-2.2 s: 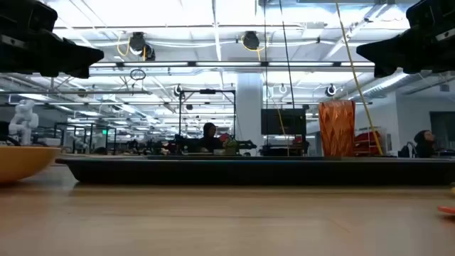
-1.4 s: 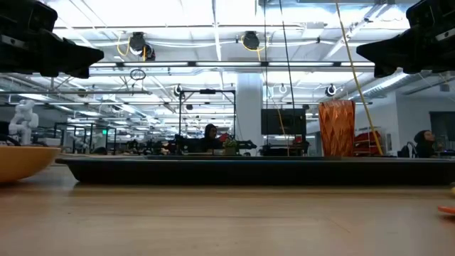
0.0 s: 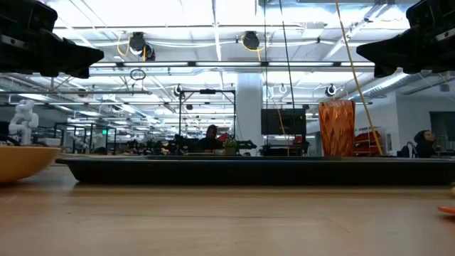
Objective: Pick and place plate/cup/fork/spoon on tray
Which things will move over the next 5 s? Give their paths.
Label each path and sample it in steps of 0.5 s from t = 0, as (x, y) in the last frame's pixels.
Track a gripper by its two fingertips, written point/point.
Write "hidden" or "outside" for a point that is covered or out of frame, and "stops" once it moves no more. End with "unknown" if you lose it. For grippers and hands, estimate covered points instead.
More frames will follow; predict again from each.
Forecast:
robot's left gripper: (102, 54)/(100, 53) (102, 54)/(100, 53) (102, 50)/(100, 50) outside outside outside outside outside outside outside outside
robot's right gripper: (351, 58)/(351, 58) (351, 58)/(351, 58) (351, 58)/(351, 58) (351, 58)/(351, 58) (351, 58)/(351, 58) (351, 61)/(351, 61) (349, 44)/(349, 44) outside (309, 12)/(311, 13) (316, 67)/(316, 66) (322, 91)/(319, 90)

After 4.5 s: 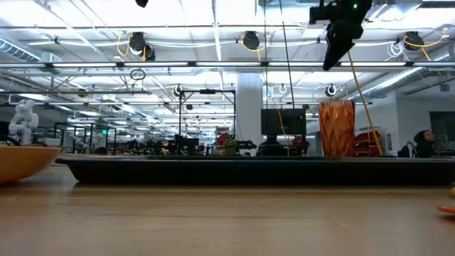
orange faceted plastic cup: (337, 132) (337, 132) (337, 132) (339, 132) (340, 131) (337, 111) (343, 118) (353, 130) (352, 132) (349, 130) (348, 125)
robot's right gripper: (316, 67)/(316, 66) (322, 91)/(319, 90) (331, 103)/(328, 102) (334, 106)/(333, 106) (334, 105)/(334, 105) (330, 83)/(330, 83) (334, 91)/(334, 91) (345, 106)/(345, 106) (346, 107)/(346, 107) (341, 104)/(341, 104) (341, 100)/(340, 99)

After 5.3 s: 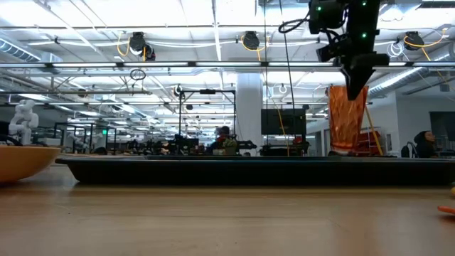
orange faceted plastic cup: (346, 119) (348, 105) (342, 99) (335, 94) (331, 97) (328, 102) (324, 107) (319, 114) (320, 126) stops
robot's right gripper: (342, 92)/(342, 92) (344, 82)/(344, 82) (344, 81)/(344, 81) (336, 75)/(336, 75) (330, 48)/(329, 48) (332, 60)/(332, 60) (324, 79)/(324, 79) (318, 87)/(318, 87) (318, 97)/(318, 98) (317, 99)/(313, 100) (316, 78)/(311, 80)

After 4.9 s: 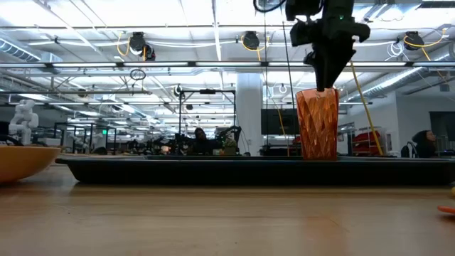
yellow-orange plate: (20, 163) (20, 163) (20, 163) (20, 163) (20, 163) (20, 163) (21, 163) (21, 162) (21, 157) (21, 127) (24, 106)
robot's right gripper: (318, 84)/(312, 86) (309, 37)/(306, 41) (306, 24)/(299, 31) (317, 26)/(303, 31) (333, 49)/(317, 56) (333, 41)/(316, 48) stops

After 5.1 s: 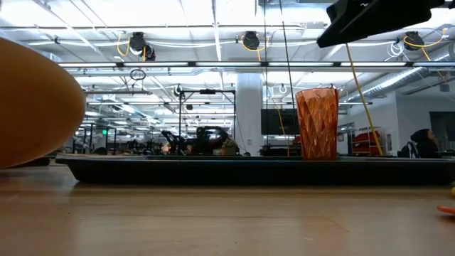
yellow-orange plate: (24, 102) (31, 65) (84, 67) (172, 72) (221, 74) (234, 104) (236, 120) (242, 142) (244, 149) (247, 156) (247, 157)
robot's left gripper: outside outside (81, 41)/(81, 41) (172, 44)/(172, 44) (216, 51)/(216, 51) (226, 93)/(226, 93) (227, 109)/(226, 109) (232, 121)/(232, 122) (216, 104)/(217, 104) (239, 125)/(240, 125) (246, 152)/(247, 153)
robot's right gripper: (332, 41)/(314, 47) (316, 49)/(302, 49) (310, 42)/(299, 43) (330, 31)/(320, 36) (339, 34)/(329, 38) (336, 34)/(327, 37) (338, 36)/(329, 40) stops

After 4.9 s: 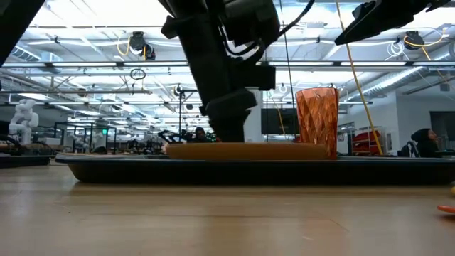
yellow-orange plate: (247, 156) (246, 158) (246, 158) (259, 158) stops
robot's left gripper: (242, 151)/(243, 153) (254, 150)/(256, 151) (265, 158)/(267, 160) (280, 159)/(281, 160) (300, 133)/(302, 134) (287, 107)/(288, 107) (254, 47)/(256, 46) (244, 23)/(248, 20) outside outside outside
robot's right gripper: (338, 37)/(330, 41) (339, 38)/(330, 41) (339, 38)/(330, 41) (339, 39)/(331, 42) (341, 38)/(333, 44) (415, 34)/(389, 55) outside outside outside outside outside

